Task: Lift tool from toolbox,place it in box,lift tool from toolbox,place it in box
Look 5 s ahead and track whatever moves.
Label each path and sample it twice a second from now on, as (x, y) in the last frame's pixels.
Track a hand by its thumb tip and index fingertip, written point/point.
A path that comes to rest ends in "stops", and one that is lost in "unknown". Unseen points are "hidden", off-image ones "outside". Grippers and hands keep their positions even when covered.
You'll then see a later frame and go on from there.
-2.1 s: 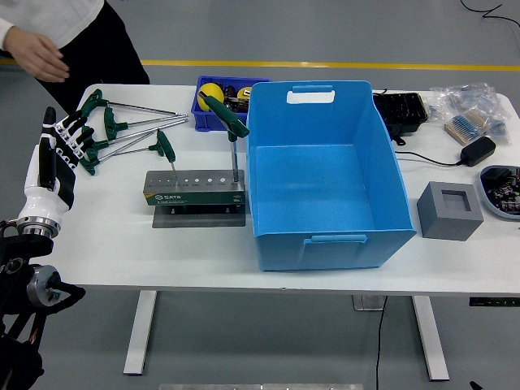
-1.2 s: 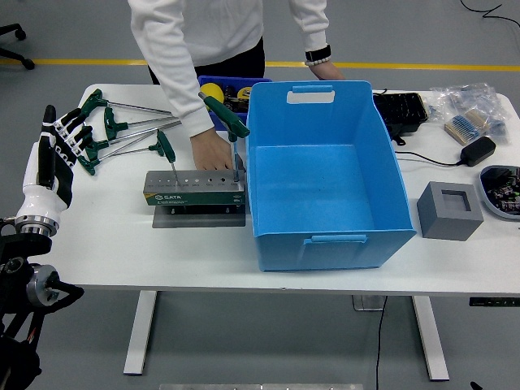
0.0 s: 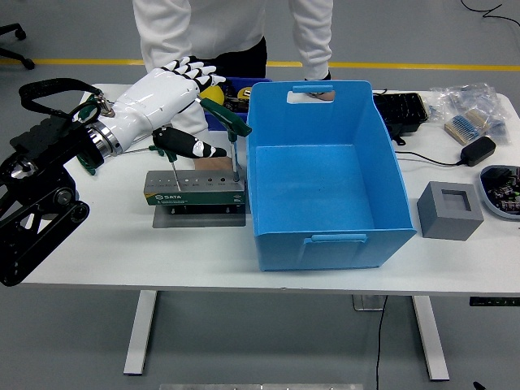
left robot hand: (225, 153)/(224, 79) (238, 162)/(252, 95) (240, 155)/(250, 97) (242, 155)/(245, 110) (235, 152)/(230, 110) (233, 154)/(225, 113) (234, 154)/(222, 116) (232, 154)/(216, 117) (237, 147)/(213, 116) (243, 141)/(212, 112) (248, 133)/(215, 105)
right robot hand: (475, 383)/(466, 388) (476, 382)/(467, 388) (477, 380)/(468, 388) (479, 377)/(470, 388) stops

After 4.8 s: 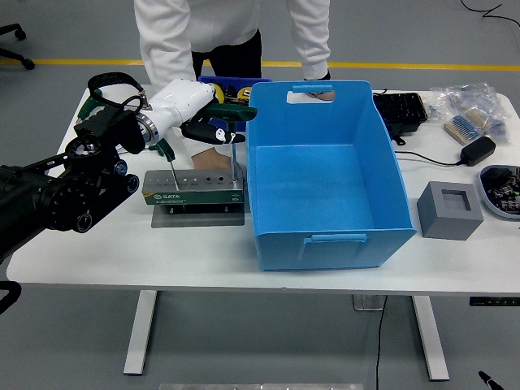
large green T-handle hex key: (231, 133) (235, 130) (238, 123) (234, 109) (231, 90) (224, 67) (253, 67) (292, 130) (303, 181) (309, 202) (318, 213)
small green T-handle hex key: (168, 161) (177, 159) (185, 158) (183, 157) (174, 156) (165, 158) (161, 158) stops
grey and green tool rack: (194, 198) (203, 198) (209, 198) (207, 199) (199, 198) (191, 199) stops
large light blue plastic box: (325, 176) (326, 176) (330, 176) (331, 176) (330, 176) (321, 177) (313, 177) (310, 178) stops
left robot hand: (245, 138)/(213, 109) (253, 126)/(218, 98) (256, 113)/(219, 85) (249, 94)/(212, 67) (242, 74)/(207, 49) (236, 51)/(200, 24) (264, 52)/(229, 21) (304, 124)/(279, 90) (319, 169)/(302, 144) (319, 166)/(313, 143) (290, 152)/(292, 121)
human hand on the left: (234, 172)/(227, 185) (233, 169)/(225, 182) (233, 167)/(224, 180) (228, 167)/(220, 179) (220, 164)/(213, 176) (211, 161)/(204, 175) (208, 159)/(200, 175) (200, 157)/(192, 171) (193, 159)/(186, 172) (190, 163)/(183, 176) (188, 167)/(180, 178)
human hand on the right: (310, 94)/(327, 104) (311, 94)/(328, 104) (313, 94)/(330, 104) (314, 91)/(331, 100) (314, 80)/(319, 96) (305, 85)/(301, 100) (298, 86)/(292, 101) (298, 85)/(291, 103) (299, 83)/(298, 103) (302, 80)/(308, 100) (304, 80)/(312, 94)

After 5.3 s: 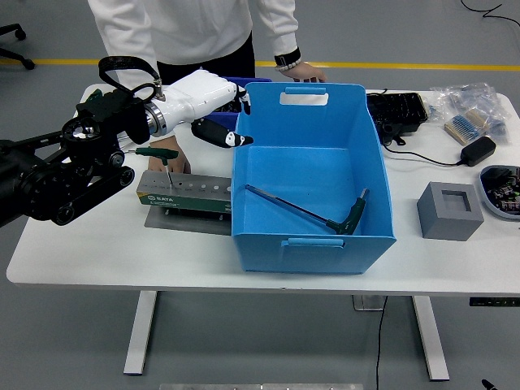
small green T-handle hex key: (162, 163) (162, 162) (164, 163) (164, 164) (164, 165) (162, 165) (164, 164) (167, 162) (167, 146) (183, 124) (221, 99)
left robot hand: (252, 141)/(248, 113) (224, 157)/(207, 137) (212, 173)/(189, 158) (201, 182)/(176, 165) (194, 186)/(168, 167) (192, 187)/(165, 167) (193, 186)/(167, 164) (196, 180)/(171, 157) (184, 161)/(172, 136) (200, 134)/(187, 114) (240, 107)/(223, 84)
human hand on the left: (190, 171)/(180, 180) (195, 171)/(185, 180) (197, 171)/(187, 180) (198, 171)/(188, 180) (198, 172)/(187, 180) (194, 172)/(184, 180) (184, 156)/(173, 163) (169, 114)/(156, 121) (156, 163)/(141, 168) (149, 169)/(142, 179) (122, 102)/(113, 110)
human hand on the right: (297, 82)/(309, 88) (283, 95)/(296, 103) stops

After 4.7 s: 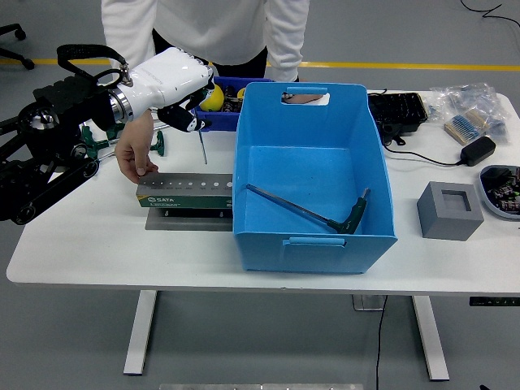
small green T-handle hex key: (193, 114) (240, 89) (263, 149) (293, 144) (294, 199) (277, 210) stops
left robot hand: (211, 123)/(197, 102) (260, 97)/(240, 71) (280, 159)/(262, 137) (290, 186)/(291, 149) (286, 178)/(299, 127) (266, 145)/(273, 98) (180, 83)/(185, 67) (60, 115)/(101, 120) (49, 111)/(92, 116) (55, 120)/(97, 124) (52, 122)/(94, 125)
human hand on the left: (141, 173)/(140, 184) (110, 55)/(95, 62) outside outside outside outside outside outside outside outside outside
human hand on the right: (284, 96)/(297, 105) (284, 96)/(297, 105) (262, 59)/(272, 65) (192, 26)/(200, 32) (117, 15)/(128, 22) outside outside outside outside outside outside

